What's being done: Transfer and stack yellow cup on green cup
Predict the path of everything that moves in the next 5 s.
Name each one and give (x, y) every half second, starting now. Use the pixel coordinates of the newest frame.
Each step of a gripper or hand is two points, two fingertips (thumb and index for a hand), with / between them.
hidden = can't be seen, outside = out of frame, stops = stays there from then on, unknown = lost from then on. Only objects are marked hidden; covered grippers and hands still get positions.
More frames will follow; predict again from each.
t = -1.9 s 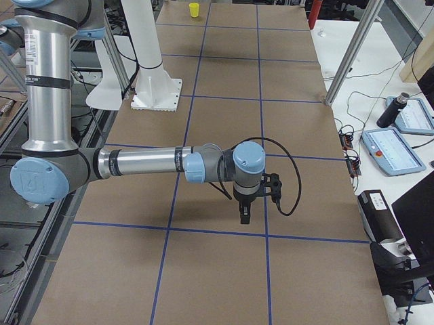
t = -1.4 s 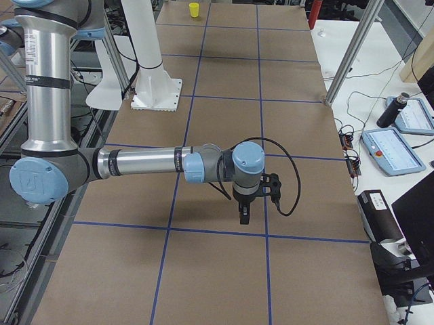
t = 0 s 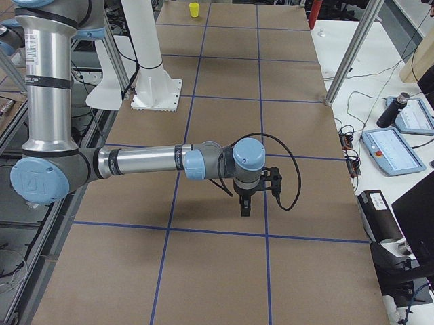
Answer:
human hand: outside outside (422, 19)/(418, 16) (421, 18)/(416, 16) (418, 17)/(412, 15) (415, 16)/(409, 14) (413, 15)/(407, 13) stops
robot's left gripper: outside outside outside/(216, 0) outside/(208, 3) outside/(204, 2) (194, 9)/(204, 12) (190, 11)/(200, 12) (189, 13)/(198, 14) (188, 11)/(198, 12) stops
robot's right gripper: (243, 188)/(244, 211) (243, 187)/(244, 211) (240, 187)/(240, 210) (241, 183)/(241, 207) (242, 180)/(243, 204) stops

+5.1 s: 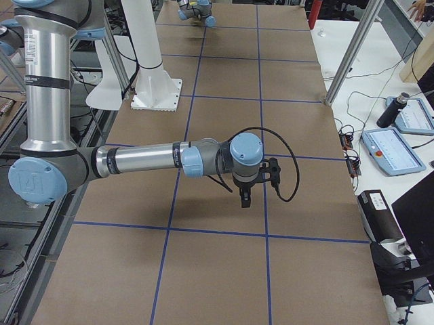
yellow cup: (194, 9) (194, 9) (194, 9) (194, 9) (196, 9) (216, 7) (235, 4) (254, 3) (263, 19) (272, 35) (273, 45)
robot's left gripper: (188, 9)/(198, 10) (188, 9)/(197, 9) (188, 8)/(197, 9) (189, 9)/(197, 9) (190, 7)/(197, 8) outside/(207, 0) outside (251, 1)/(260, 5) (269, 16)/(276, 21) (277, 33)/(280, 39) (274, 50)/(275, 56)
robot's right gripper: (243, 178)/(245, 202) (243, 178)/(245, 201) (243, 178)/(245, 201) (245, 177)/(247, 200) (245, 176)/(247, 200) (245, 176)/(247, 200) (245, 177)/(247, 200) (244, 174)/(246, 198) (245, 173)/(245, 197) (250, 170)/(250, 193) (258, 161)/(259, 184)

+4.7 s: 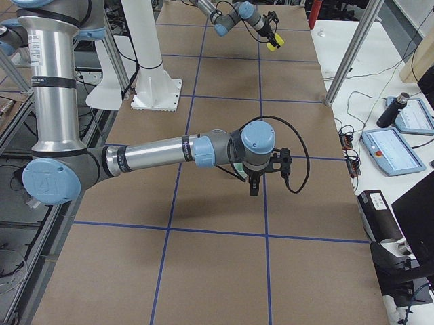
yellow cup: (275, 42) (271, 47) (267, 51) (262, 51) (258, 50) (257, 48) (252, 49) (244, 52) (235, 56) (231, 57) (230, 58)
robot's left gripper: (276, 42)/(279, 48) (273, 51)/(273, 57) (271, 54)/(267, 59) (267, 55)/(261, 59) (263, 52)/(256, 57) (262, 52)/(255, 56) (259, 51)/(252, 55) (250, 56)/(241, 57) (242, 61)/(233, 61) (236, 63)/(226, 63) (236, 65)/(226, 64)
robot's right gripper: (254, 166)/(254, 189) (259, 160)/(260, 183) (257, 162)/(258, 185) (265, 144)/(269, 165) (272, 112)/(276, 131) (263, 93)/(265, 111) (252, 81)/(253, 98) (246, 75)/(247, 92) (240, 71)/(242, 88) (238, 68)/(239, 85) (238, 67)/(239, 83)

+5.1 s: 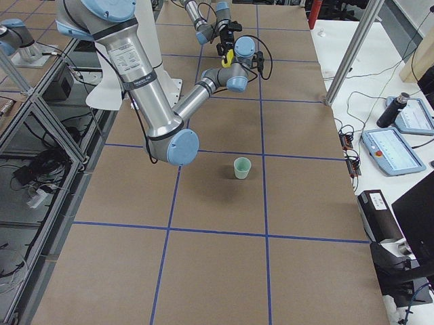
robot's right gripper: (237, 65)/(238, 82) (237, 61)/(237, 78) (239, 61)/(239, 77) (237, 59)/(236, 75) (236, 59)/(236, 75) (235, 61)/(235, 75) (234, 67)/(234, 70) (233, 68)/(233, 69) (233, 69)/(233, 70) (234, 71)/(234, 72) (240, 81)/(240, 81)

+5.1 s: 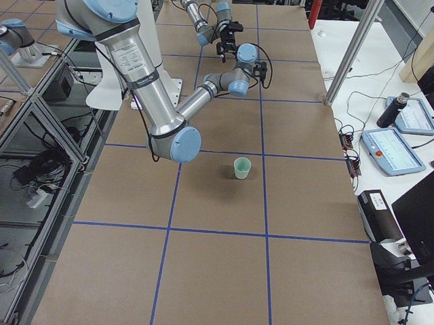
yellow cup: hidden (263, 87) (261, 104) (259, 124) (257, 144) (252, 153) (249, 156) (246, 157) (244, 159) (243, 161) (243, 163)
robot's left gripper: (238, 65)/(225, 64) (240, 64)/(226, 64) (241, 66)/(229, 66) (248, 66)/(237, 68) (257, 54)/(248, 57) (260, 44)/(253, 48) (260, 43)/(253, 47) (260, 43)/(253, 46) (260, 43)/(253, 46) (260, 43)/(253, 46) (261, 38)/(255, 42)
robot's right gripper: (243, 83)/(243, 84) (260, 95)/(260, 96) (267, 115)/(267, 116) (263, 132)/(264, 133) (261, 148)/(261, 149) (257, 157)/(257, 157) (254, 159)/(254, 160) (250, 160)/(251, 161) (250, 162)/(250, 162) (250, 163)/(251, 165) (251, 154)/(254, 169)

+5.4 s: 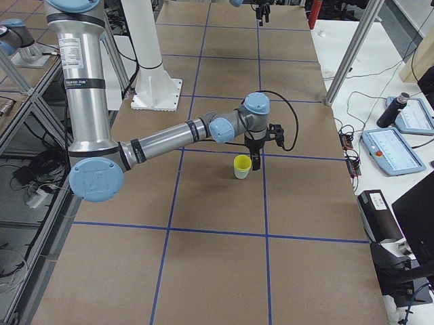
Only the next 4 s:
robot's left gripper: (267, 24)/(261, 28) (269, 3)/(263, 9) outside/(255, 4) outside/(249, 4) outside/(245, 1) outside stops
robot's right gripper: (252, 152)/(255, 169) (252, 159)/(257, 176) (247, 172)/(253, 191) (244, 182)/(248, 203) (238, 195)/(239, 218) (232, 201)/(231, 225) (229, 204)/(226, 228) stops

